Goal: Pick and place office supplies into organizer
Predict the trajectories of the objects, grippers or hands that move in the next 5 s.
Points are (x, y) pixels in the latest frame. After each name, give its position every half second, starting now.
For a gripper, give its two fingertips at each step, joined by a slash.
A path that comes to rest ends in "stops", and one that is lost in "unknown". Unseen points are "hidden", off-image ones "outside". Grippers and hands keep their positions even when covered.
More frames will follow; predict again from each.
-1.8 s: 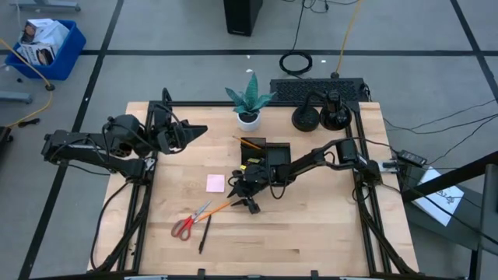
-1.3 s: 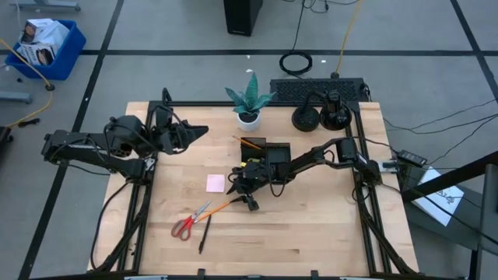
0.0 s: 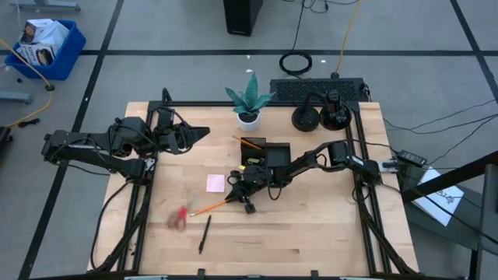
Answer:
orange pencil: (212, 207) (208, 204) (205, 199) (204, 177) (207, 141) (211, 124) (212, 124) stops
red-handled scissors: (181, 214) (174, 200) (169, 188) stops
robot's left gripper: (211, 127)/(210, 129) (210, 126)/(210, 129) (205, 117)/(204, 120) (170, 94)/(167, 99) (172, 96)/(170, 101) (172, 96)/(169, 101) (184, 100)/(182, 105) (196, 106)/(194, 110) (197, 108)/(196, 110) (197, 108)/(197, 108) (193, 105)/(193, 105)
robot's right gripper: (230, 204)/(230, 203) (226, 202)/(226, 201) (222, 196)/(222, 195) (223, 175)/(223, 174) (230, 144)/(230, 143) (234, 132)/(235, 131) (235, 132)/(235, 132) (235, 132)/(235, 131) (235, 132)/(235, 131) (235, 134)/(235, 132) (233, 164)/(232, 154)

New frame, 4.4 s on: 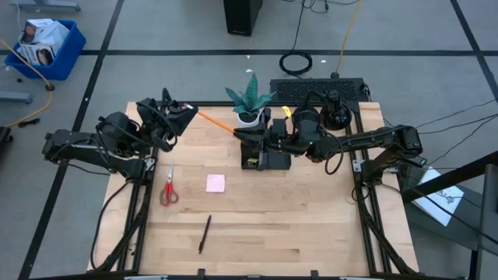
orange pencil: (214, 121) (212, 122) (216, 114) (234, 121) (250, 128) (253, 133) (255, 136) (254, 139) (251, 142) stops
robot's left gripper: (197, 108)/(197, 108) (193, 105)/(193, 106) (200, 99)/(200, 100) (226, 108)/(226, 109) (244, 112)/(244, 112) (249, 118)/(249, 118) (254, 124)/(256, 125) (253, 124)/(258, 127) (254, 130)/(258, 135) (229, 121)/(229, 126) (199, 110)/(194, 114)
robot's right gripper: (235, 132)/(235, 131) (233, 156)/(232, 147) (252, 181)/(250, 175) (294, 159)/(291, 155) (306, 154)/(302, 150) (305, 154)/(302, 150) (305, 154)/(302, 150) (304, 153)/(301, 150) (304, 153)/(301, 149) (292, 163)/(290, 158) (264, 180)/(262, 172)

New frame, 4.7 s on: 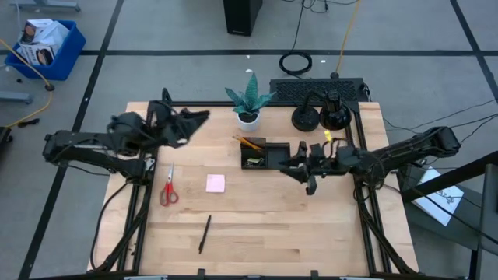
red-handled scissors: (169, 188) (169, 188) (169, 188) (169, 188) (169, 188) (169, 188) (169, 188) (169, 188) (171, 187) (176, 188) (187, 189)
robot's left gripper: (211, 112)/(209, 116) (199, 123)/(193, 128) (197, 154)/(198, 158) (188, 190)/(192, 196) (158, 192)/(165, 199) (160, 203)/(168, 208) (162, 200)/(169, 206) (166, 199)/(173, 205) (166, 202)/(173, 207) (166, 202)/(170, 206) (177, 203)/(178, 204)
robot's right gripper: (280, 169)/(279, 163) (251, 185)/(250, 177) (272, 178)/(271, 172) (297, 175)/(295, 172) (298, 172)/(296, 169) (297, 167)/(296, 165) (298, 163)/(296, 162) stops

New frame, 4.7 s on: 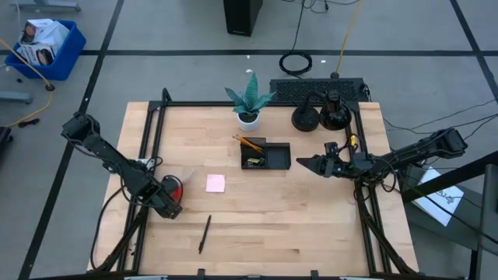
red-handled scissors: (178, 189) (193, 190) (208, 190) (219, 190) (221, 189) (221, 191) (221, 192) (222, 193) (223, 195) (222, 196) (219, 198)
robot's left gripper: (170, 205)/(170, 205) (183, 204)/(183, 204) (202, 213)/(202, 213) (215, 206)/(215, 206) (212, 209)/(212, 209) (212, 210)/(212, 210) (211, 210)/(212, 210) (213, 211)/(213, 211) (215, 215)/(215, 215) stops
robot's right gripper: (298, 160)/(296, 159) (297, 160)/(296, 159) (299, 161)/(297, 157) (295, 176)/(293, 168) (268, 185)/(266, 176) (242, 190)/(239, 182) (232, 193)/(229, 186) (230, 193)/(226, 186) (230, 196)/(225, 190) (226, 197)/(224, 194) (221, 198)/(221, 198)

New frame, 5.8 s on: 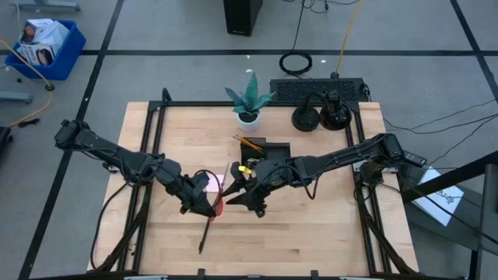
red-handled scissors: (219, 198) (218, 200) (220, 202) (226, 205) (225, 206) (223, 207) (223, 208) (223, 209) (225, 208) (230, 203) (233, 189)
robot's left gripper: (216, 216)/(216, 216) (212, 222)/(213, 222) (216, 221)/(217, 221) (223, 225)/(223, 224) (222, 226)/(223, 225) (220, 229)/(221, 228) (220, 230)/(220, 230) (218, 233)/(218, 232) (218, 232)/(218, 232) (221, 220)/(220, 218) (221, 179)/(215, 180)
robot's right gripper: (226, 203)/(222, 197) (225, 201)/(220, 193) (224, 201)/(220, 194) (227, 207)/(222, 200) (223, 199)/(219, 192) (223, 196)/(219, 189) (226, 199)/(222, 192) (225, 189)/(221, 181) (225, 188)/(224, 186) (230, 191)/(230, 191) (234, 189)/(234, 189)

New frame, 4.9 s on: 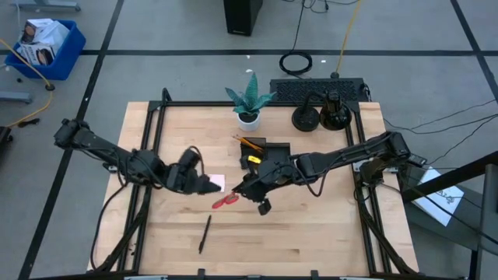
red-handled scissors: (233, 195) (233, 166) (232, 157) (231, 156) (231, 154) (231, 154) (230, 154) (230, 154) (230, 155) (233, 146) (239, 129)
robot's left gripper: (222, 189)/(217, 188) (216, 152)/(214, 161) (215, 146)/(214, 156) (216, 141)/(215, 150) (216, 138)/(215, 146) (220, 140)/(220, 145) (220, 137)/(219, 139) (220, 138)/(219, 139) (218, 138)/(218, 138) (221, 130)/(221, 131) (230, 116)/(231, 116)
robot's right gripper: (233, 191)/(233, 191) (238, 177)/(238, 177) (238, 174)/(238, 174) (235, 174)/(235, 174) (234, 174)/(234, 174) (233, 175)/(233, 175) (233, 176)/(233, 176) (234, 177)/(233, 176) (246, 186)/(247, 180) (270, 169)/(271, 164) (305, 157)/(301, 153)

